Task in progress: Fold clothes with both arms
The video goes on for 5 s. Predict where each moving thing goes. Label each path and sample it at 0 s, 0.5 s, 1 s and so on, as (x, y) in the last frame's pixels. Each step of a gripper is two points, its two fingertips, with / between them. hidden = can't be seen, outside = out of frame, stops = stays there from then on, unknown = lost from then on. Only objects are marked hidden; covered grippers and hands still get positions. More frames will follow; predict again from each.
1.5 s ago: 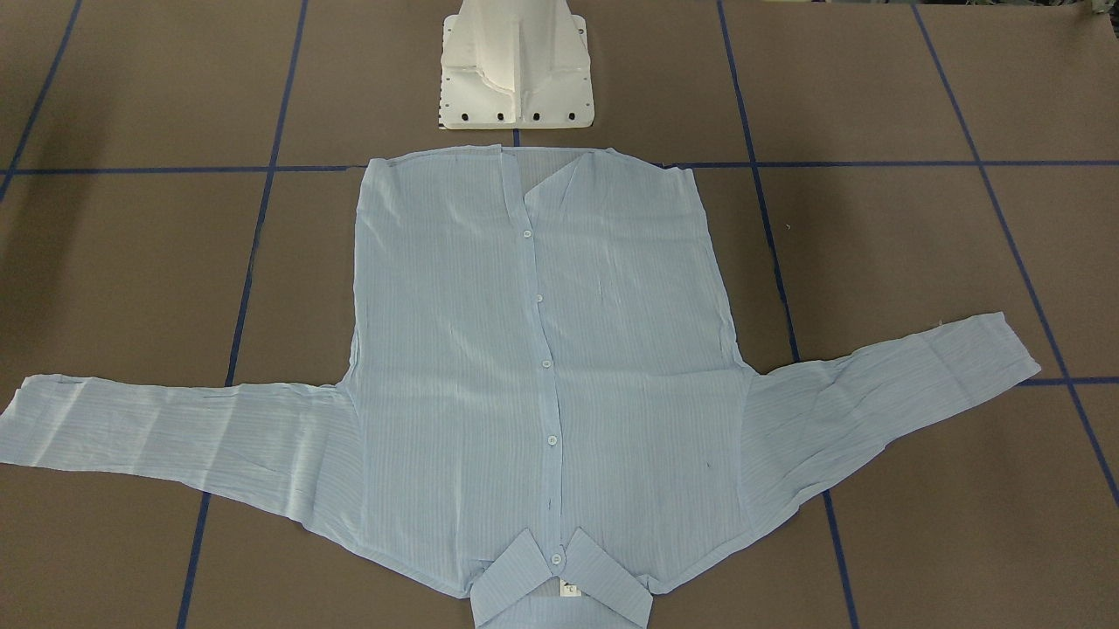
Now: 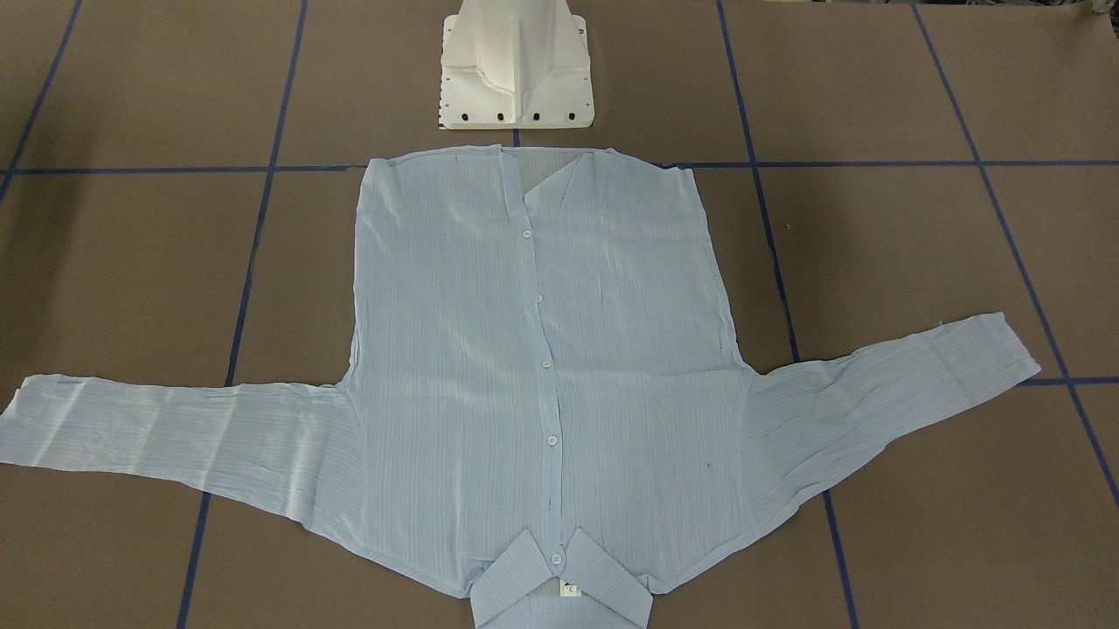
light blue button-up shirt: (537, 388) (537, 388) (537, 388) (537, 388) (537, 388) (537, 388) (537, 388) (537, 388) (537, 388) (556, 386) (575, 385)
robot's right gripper: outside outside (14, 399)/outside (30, 401)/outside (34, 401)/outside (48, 397)/(5, 404) (44, 397)/(14, 401) (15, 401)/(9, 402) (33, 401)/(32, 401) (226, 394)/(225, 395) (453, 362)/(451, 363)

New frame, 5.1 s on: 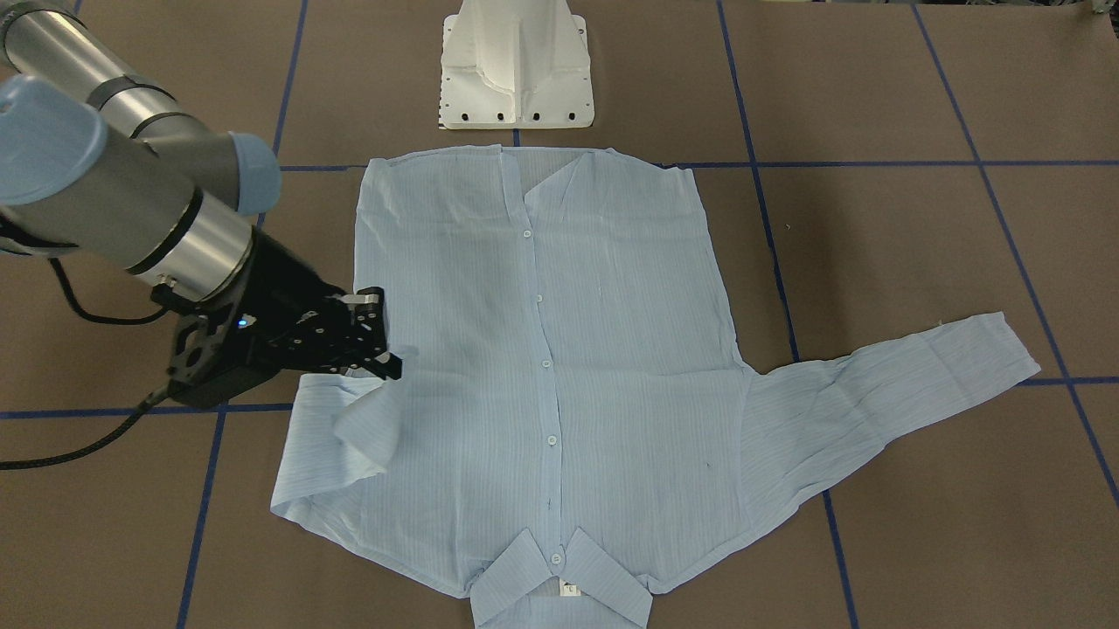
robot's left gripper: outside outside outside outside outside outside (1090, 304)/(1041, 315) (1053, 309)/(1007, 322) (1034, 322)/(994, 333) (1029, 327)/(994, 337) (1022, 329)/(996, 337)
robot's right gripper: (496, 354)/(494, 355) (608, 360)/(606, 361) (645, 386)/(642, 387) (721, 350)/(683, 366) (721, 334)/(653, 351) (617, 333)/(543, 343) (405, 327)/(324, 348) (347, 313)/(266, 336) (346, 307)/(265, 330) stops

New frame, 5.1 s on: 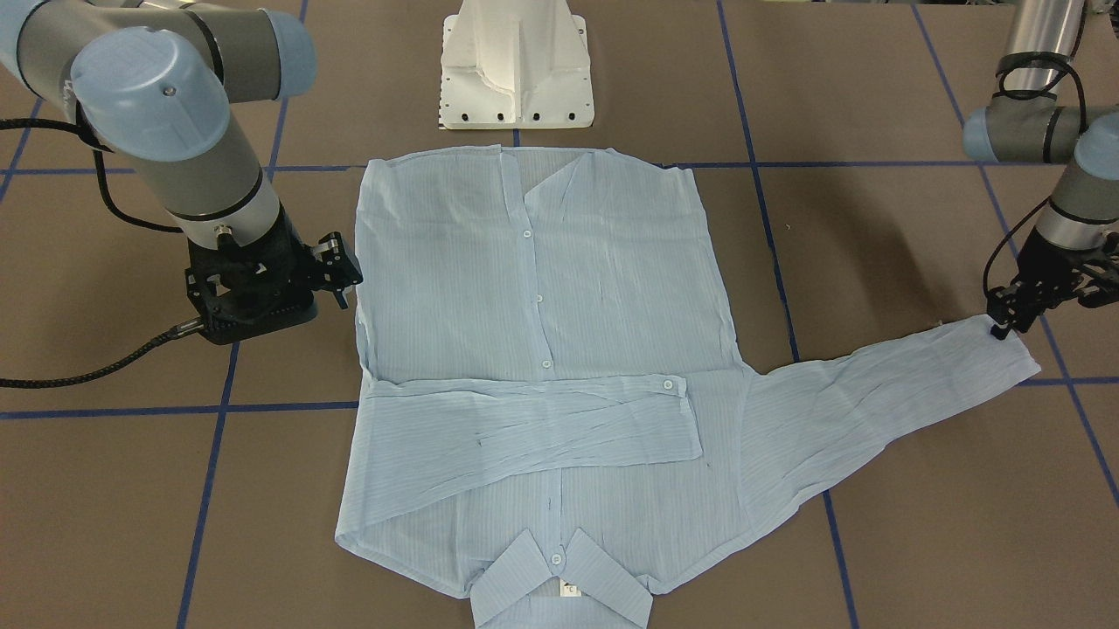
light blue button-up shirt: (589, 383) (590, 383) (591, 383) (591, 383) (582, 383) (570, 383) (559, 382) stops
robot's left gripper: (1019, 330)/(996, 337) (1010, 332)/(1000, 335) (1002, 332)/(1001, 332) (1003, 330)/(1001, 330) (938, 351)/(937, 352) (822, 356)/(820, 356) (729, 350)/(727, 350) (664, 332)/(663, 332) (566, 376)/(565, 377) (484, 397)/(482, 398) (484, 371)/(423, 383)
robot's right gripper: (342, 304)/(261, 327) (336, 301)/(255, 324) (325, 298)/(244, 320) (263, 289)/(182, 307) (216, 279)/(135, 298) (192, 274)/(116, 296) (184, 272)/(109, 294) (182, 275)/(107, 296) (180, 279)/(105, 300) (179, 283)/(104, 303) (186, 286)/(112, 307)

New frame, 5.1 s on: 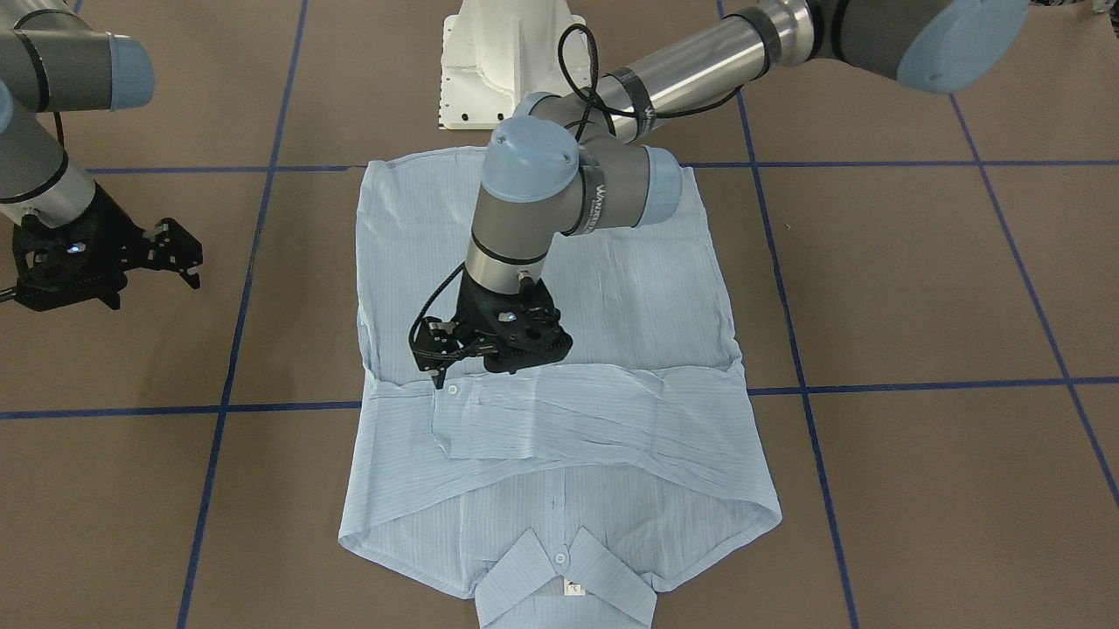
robot's left gripper: (504, 371)/(438, 383) (628, 315)/(563, 319) (719, 264)/(655, 263) (726, 261)/(662, 259) (725, 262)/(661, 260) (724, 262)/(660, 260) (724, 262)/(660, 259) (725, 261)/(660, 259) (747, 248)/(688, 250) (721, 200)/(674, 208) (701, 163)/(660, 173)
robot's right gripper: (196, 285)/(122, 305) (296, 263)/(231, 276) (388, 194)/(331, 201) (410, 162)/(355, 166) (402, 171)/(351, 173) (395, 172)/(353, 174) (388, 174)/(357, 175) (375, 175)/(374, 175) stops

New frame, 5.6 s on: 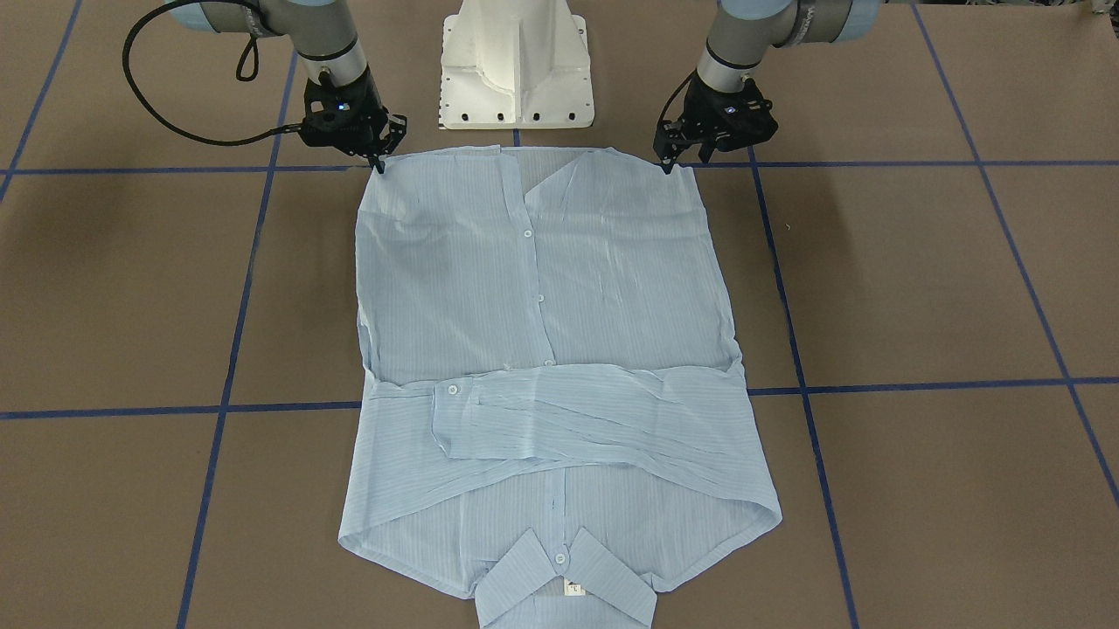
robot's left gripper: (700, 163)/(665, 173) (700, 171)/(670, 180) (693, 173)/(670, 180) (693, 173)/(670, 180) (693, 174)/(670, 181) (690, 177)/(676, 181) (681, 177)/(680, 177) (680, 152)/(680, 152) (698, 150)/(698, 150) (705, 155)/(704, 155) (710, 160)/(710, 160)
robot's right gripper: (380, 172)/(380, 172) (380, 173)/(379, 173) (379, 175)/(378, 175) (377, 176)/(377, 176) (376, 177)/(376, 177) (376, 177)/(376, 177) (375, 179)/(374, 179) (374, 165)/(373, 166) (363, 165)/(362, 165) (350, 170)/(349, 170) (342, 175)/(341, 175)

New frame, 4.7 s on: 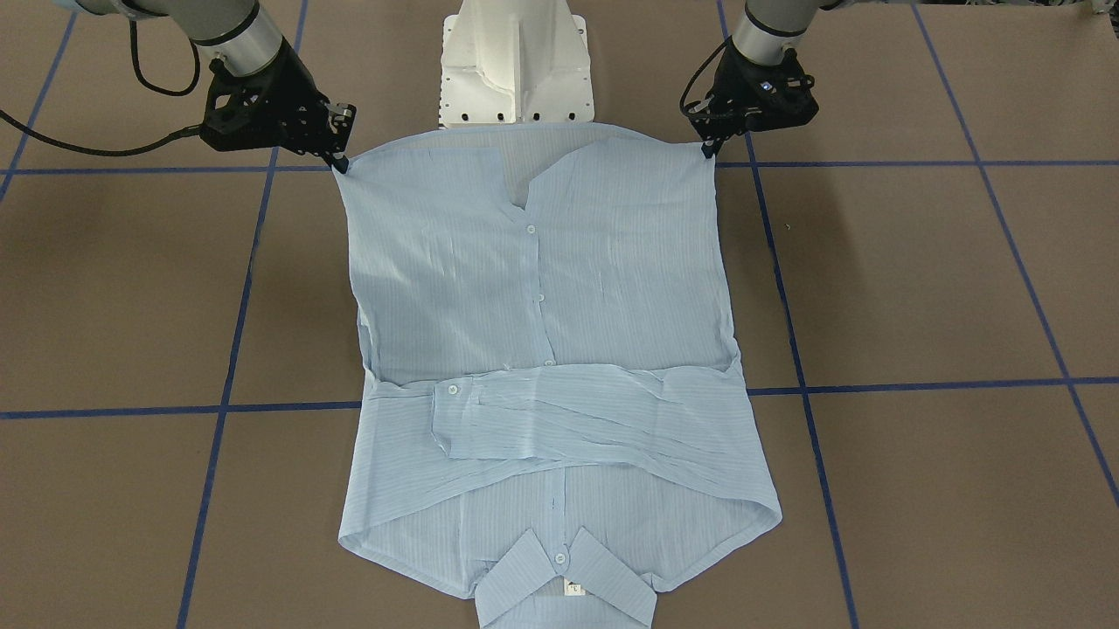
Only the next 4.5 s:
light blue button-up shirt: (553, 370) (554, 387) (555, 403) (557, 422) (558, 445) (559, 461) stops
robot's left gripper: (707, 156)/(707, 156) (713, 164)/(713, 164) (725, 184)/(724, 184) (738, 237)/(738, 237) (781, 325)/(781, 325) (778, 407)/(778, 407) (780, 445)/(780, 445) (779, 449)/(773, 451) (817, 438)/(768, 459) (829, 432)/(779, 454)
robot's right gripper: (344, 171)/(343, 171) (344, 181)/(343, 181) (350, 224)/(350, 224) (349, 303)/(348, 303) (350, 393)/(349, 393) (355, 475)/(354, 475) (357, 495)/(355, 494) (381, 479)/(375, 478) (380, 461)/(330, 460) (393, 384)/(330, 390)

